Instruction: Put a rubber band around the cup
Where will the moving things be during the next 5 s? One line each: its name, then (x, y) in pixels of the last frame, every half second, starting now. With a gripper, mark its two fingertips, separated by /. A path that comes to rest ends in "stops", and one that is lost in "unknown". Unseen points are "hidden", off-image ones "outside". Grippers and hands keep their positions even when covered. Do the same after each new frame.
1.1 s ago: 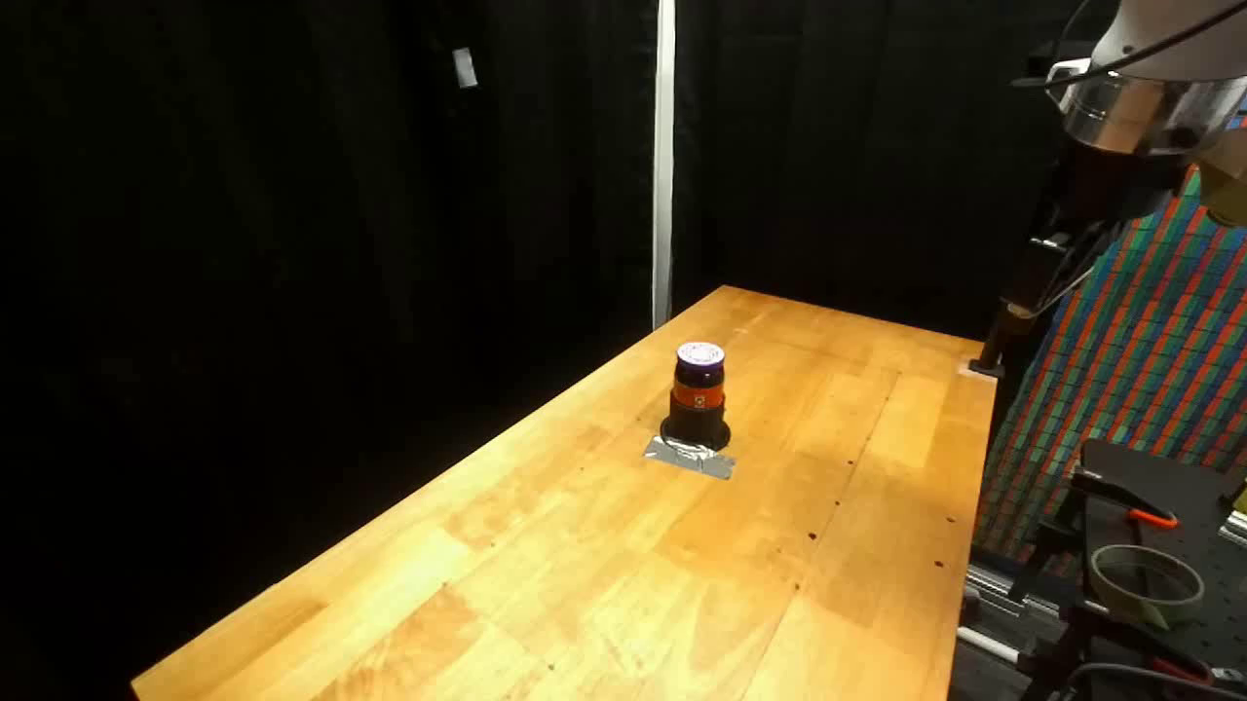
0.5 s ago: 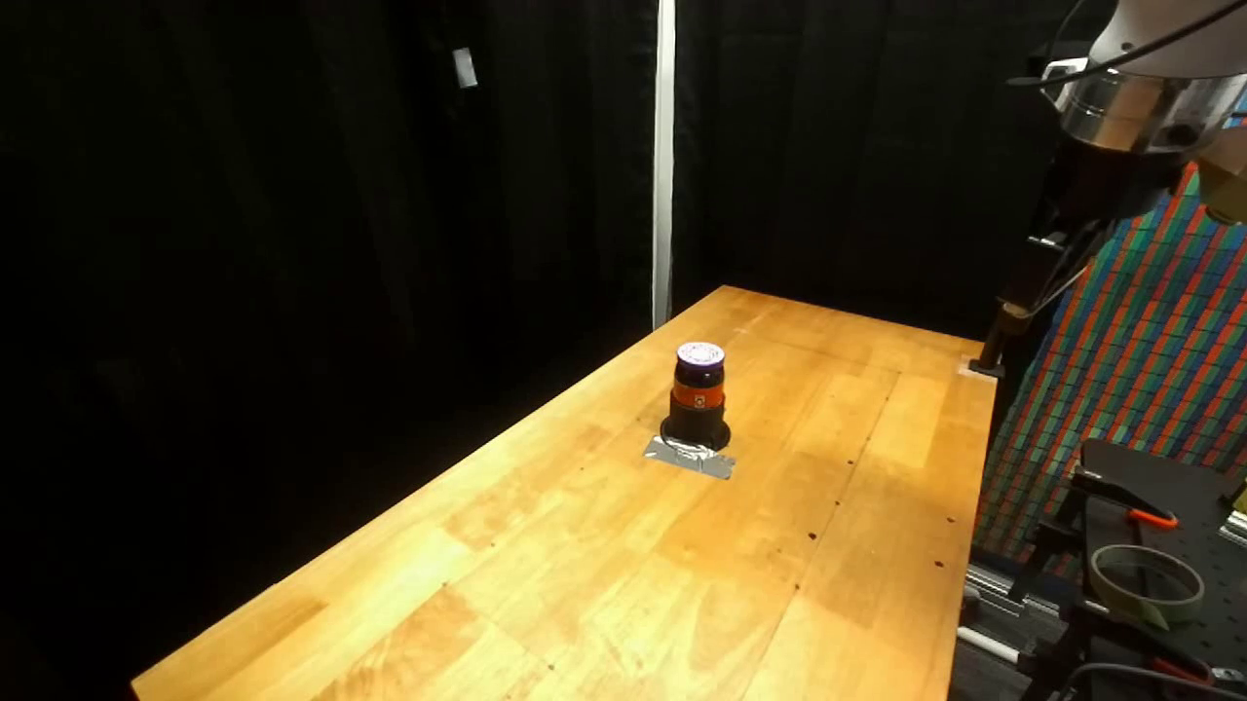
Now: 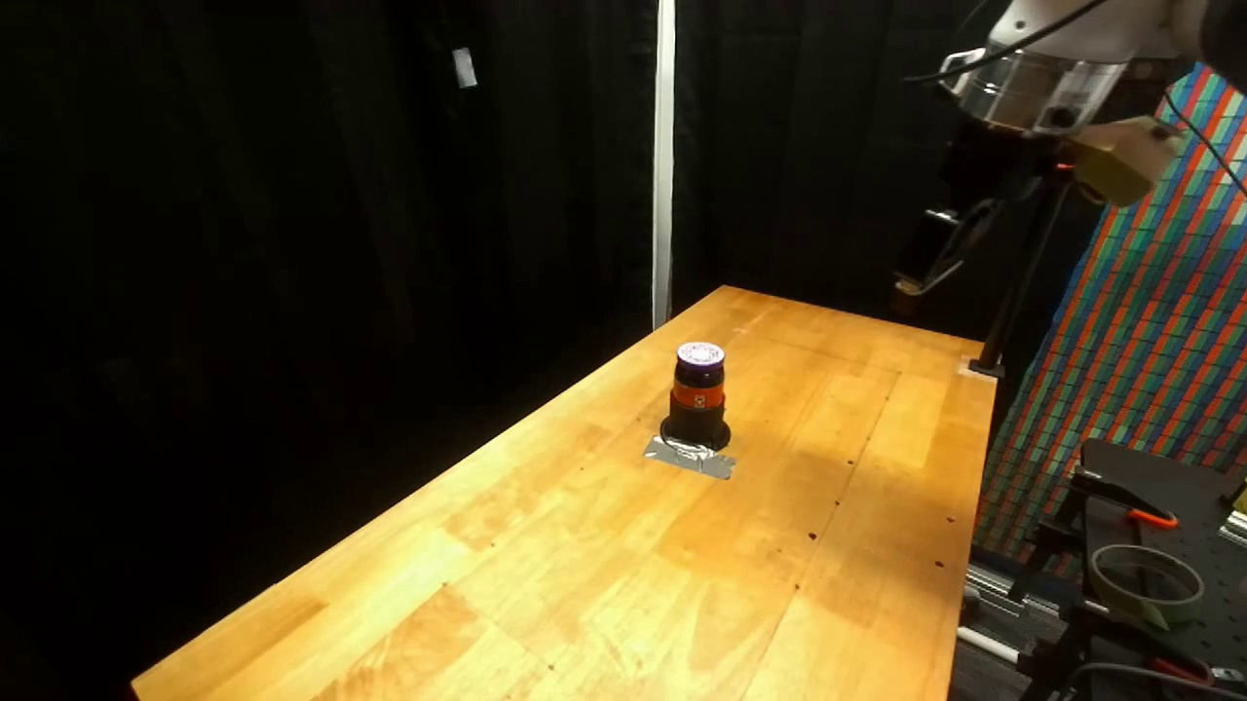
rubber band: (929, 275) (814, 289) (771, 302) (732, 315) (694, 327) (688, 344) (691, 350) (695, 361) (707, 368) (718, 371) (732, 378)
gripper: (934, 275)/(898, 306) (821, 293)/(786, 315) (763, 315)/(728, 337) (727, 322)/(689, 346) (713, 327)/(673, 351) (706, 341)/(667, 365) (710, 348)/(670, 372) (714, 363)/(673, 384) (728, 370)/(686, 387) (742, 375)/(699, 389) (775, 386)/(734, 400)

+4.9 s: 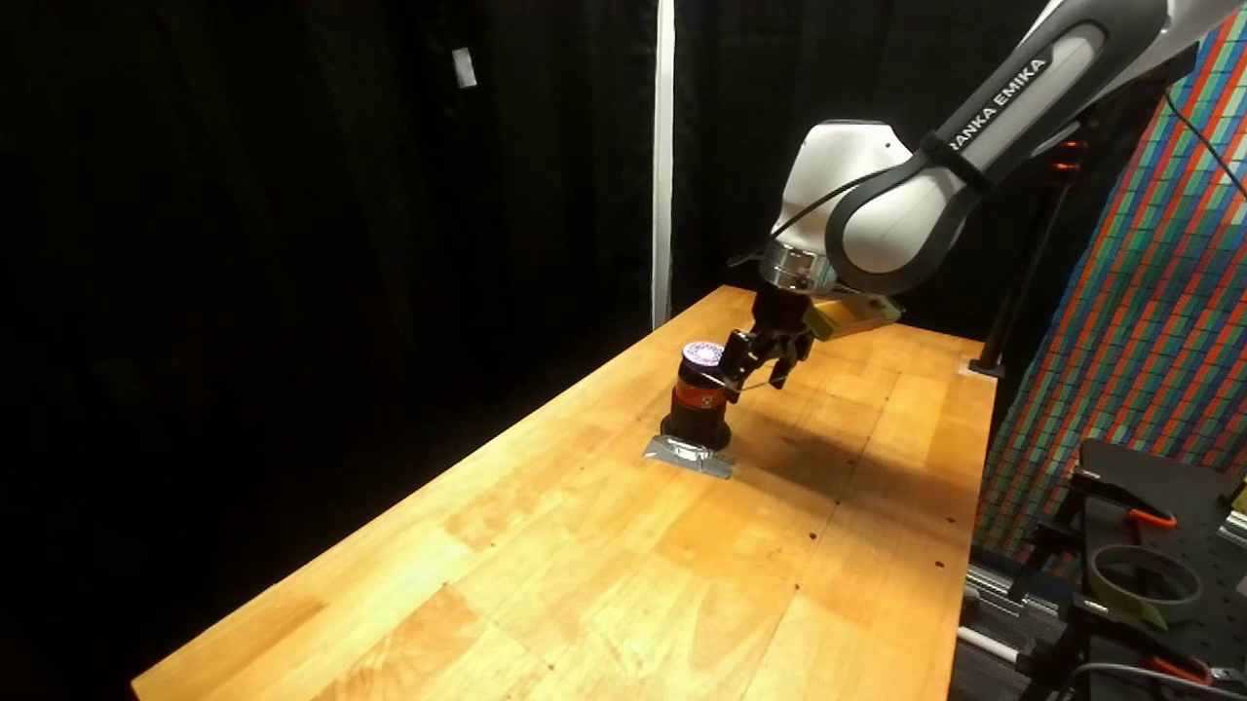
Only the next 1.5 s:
gripper: (773, 386)/(731, 400) (771, 393)/(743, 402) (764, 387)/(760, 388) (753, 389)/(750, 391)

